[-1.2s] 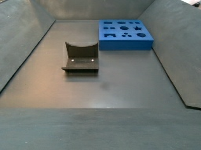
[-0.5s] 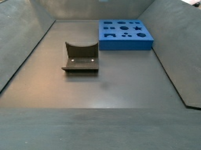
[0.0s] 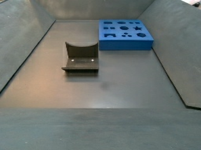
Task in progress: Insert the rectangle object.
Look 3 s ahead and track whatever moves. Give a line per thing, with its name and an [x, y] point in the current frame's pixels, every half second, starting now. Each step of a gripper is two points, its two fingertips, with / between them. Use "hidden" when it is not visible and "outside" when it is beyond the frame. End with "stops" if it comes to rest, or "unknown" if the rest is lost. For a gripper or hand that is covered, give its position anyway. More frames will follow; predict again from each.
light blue rectangular peg: hidden hidden [109, 0] [109, 5] [109, 10] [110, 15] [110, 19]
robot gripper: outside outside outside [104, 4]/[115, 4] [104, 9]/[115, 8] [104, 15]/[115, 15] [105, 19]/[115, 19]

